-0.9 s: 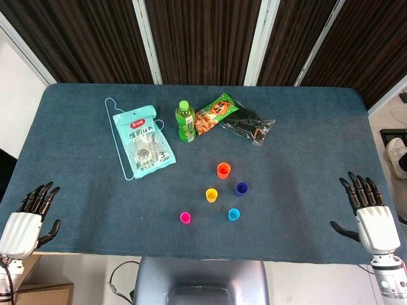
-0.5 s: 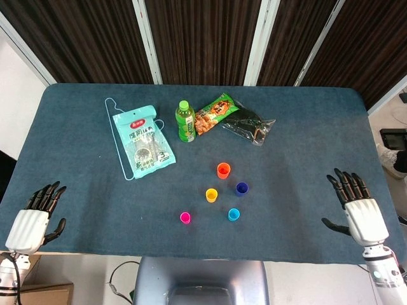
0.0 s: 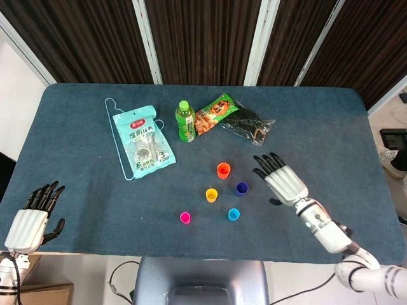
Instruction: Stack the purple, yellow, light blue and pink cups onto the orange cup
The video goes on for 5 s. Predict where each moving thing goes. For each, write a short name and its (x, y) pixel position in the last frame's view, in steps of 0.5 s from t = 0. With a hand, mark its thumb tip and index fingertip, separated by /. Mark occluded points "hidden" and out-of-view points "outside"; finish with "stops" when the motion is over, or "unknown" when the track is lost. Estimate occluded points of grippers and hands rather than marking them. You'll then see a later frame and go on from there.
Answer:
purple cup: (242, 189) (242, 189) (243, 188) (245, 186) (229, 168) (224, 170) (224, 170) (224, 170) (224, 170) hidden (223, 170)
yellow cup: (212, 195) (212, 195) (212, 195) (212, 195) (212, 195) (212, 195) (212, 195) (212, 195) (213, 185) (220, 168) (224, 168)
left robot hand: (63, 219)/(64, 186) (58, 219)/(58, 186) stops
right robot hand: (270, 200)/(253, 170) (240, 196)/(230, 179) (244, 194)/(236, 180) (247, 191)/(240, 178) (230, 174)/(226, 160) (226, 177)/(219, 160) (224, 198)/(209, 176) (218, 202)/(206, 184) (215, 192)/(209, 177) (222, 175)/(218, 160) (229, 176)/(221, 155)

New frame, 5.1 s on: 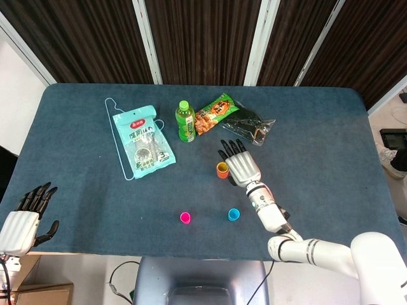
light blue cup: (233, 215) (233, 215) (233, 215) (233, 213) (228, 191) (227, 166) (224, 167) stops
pink cup: (185, 218) (185, 218) (185, 218) (185, 218) (185, 218) (185, 218) (185, 218) (185, 218) (185, 218) (186, 211) (189, 196)
right robot hand: (229, 177)/(219, 152) (231, 204)/(213, 177) (239, 221)/(223, 201) (236, 218)/(226, 206) (230, 197)/(223, 184) (228, 172)/(224, 159) (227, 174)/(222, 158) (207, 208)/(190, 184) (194, 222)/(180, 206) (191, 216)/(181, 204) (193, 201)/(187, 188)

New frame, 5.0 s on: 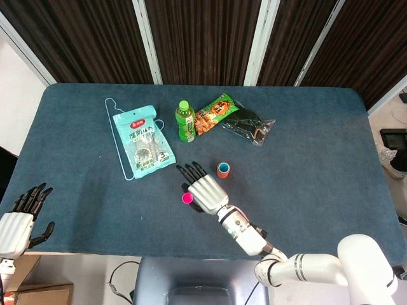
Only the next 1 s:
pink cup: (187, 198) (221, 161) (224, 165)
right robot hand: (191, 203)/(184, 191) (221, 168)/(221, 154) (226, 171)/(224, 158)

